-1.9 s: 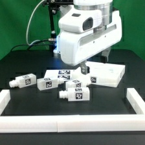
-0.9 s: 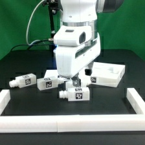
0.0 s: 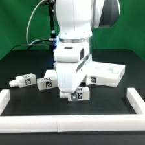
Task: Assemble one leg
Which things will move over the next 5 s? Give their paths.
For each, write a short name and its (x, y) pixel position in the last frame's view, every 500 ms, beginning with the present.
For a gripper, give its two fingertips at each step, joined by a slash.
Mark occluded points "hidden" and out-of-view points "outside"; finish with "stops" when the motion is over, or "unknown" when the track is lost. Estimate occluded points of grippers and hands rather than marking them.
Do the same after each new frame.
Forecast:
white table leg with tags: (76, 94) (73, 95) (59, 96) (43, 97) (40, 98) stops
gripper: (75, 100)/(82, 90) (77, 97)/(80, 92) (55, 97)/(59, 93) (37, 98)/(44, 95) (34, 101)/(47, 92) (44, 87)/(65, 83) (46, 87)/(69, 84) (67, 80)/(86, 83) (69, 79)/(86, 82) (69, 82)/(86, 86) (73, 83)/(83, 85)

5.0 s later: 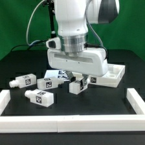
white table leg with tags: (79, 86) (72, 70) (64, 68) (56, 68) (47, 72) (47, 74) stops
gripper: (73, 83)/(83, 85) (68, 70)/(76, 71) (65, 66)/(73, 67) (45, 65)/(53, 66) (43, 71)/(50, 71) (43, 72)/(50, 72) (40, 71)/(56, 73) (51, 66)/(68, 67) (60, 62)/(77, 63) (76, 66)/(93, 67) (72, 70)/(89, 72)

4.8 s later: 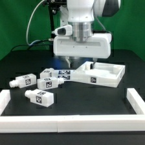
white square tabletop: (99, 74) (99, 74) (99, 74) (99, 74) (99, 75) (97, 80) (96, 85) (99, 89) (101, 93) (104, 98) (106, 101)
gripper: (73, 68)/(90, 69) (71, 70)/(87, 72) (71, 72)/(88, 73) (74, 72)/(85, 73) (72, 75)/(83, 75) (72, 77)/(83, 77) (67, 84)/(80, 83) (68, 88)/(81, 87) (71, 97)/(85, 96) (71, 102)/(86, 101) (73, 108)/(89, 108)

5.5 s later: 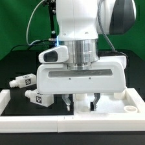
gripper: (74, 111)/(90, 111) (69, 111)/(94, 111) (71, 91)/(98, 89) (69, 91)/(94, 87) (40, 90)/(62, 86) (40, 91)/(61, 86) (37, 90)/(58, 85) (35, 93)/(55, 86) (36, 94)/(55, 88) (27, 99)/(47, 93) (27, 100)/(47, 93)

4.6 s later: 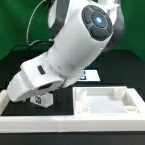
white table leg with tags: (41, 98) (41, 98) (41, 98) (41, 98) (41, 98) (51, 79) (59, 75) (80, 66) (100, 60) (112, 65) (130, 71)
gripper: (27, 99)/(46, 93) (28, 99)/(47, 93) (29, 99)/(48, 93) (30, 97)/(50, 93) (36, 96)/(44, 94) (42, 76)/(51, 75) (53, 74)/(63, 74) (73, 65)/(83, 66) (89, 58)/(102, 59) (97, 67)/(109, 67) (119, 68)/(132, 67)

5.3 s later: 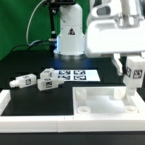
white table leg with tags: (134, 75) (132, 85) (134, 90) (134, 95) (133, 96) (134, 95) (135, 96) (135, 96) (135, 96) (135, 96) (133, 96)
gripper: (126, 75)/(138, 75) (123, 85)/(135, 84) (126, 89)/(137, 88) (127, 92)/(138, 92) (125, 94)/(136, 94) (125, 94)/(136, 94) (118, 95)/(143, 94) (122, 87)/outside (119, 88)/outside (122, 90)/outside (128, 89)/(141, 90)

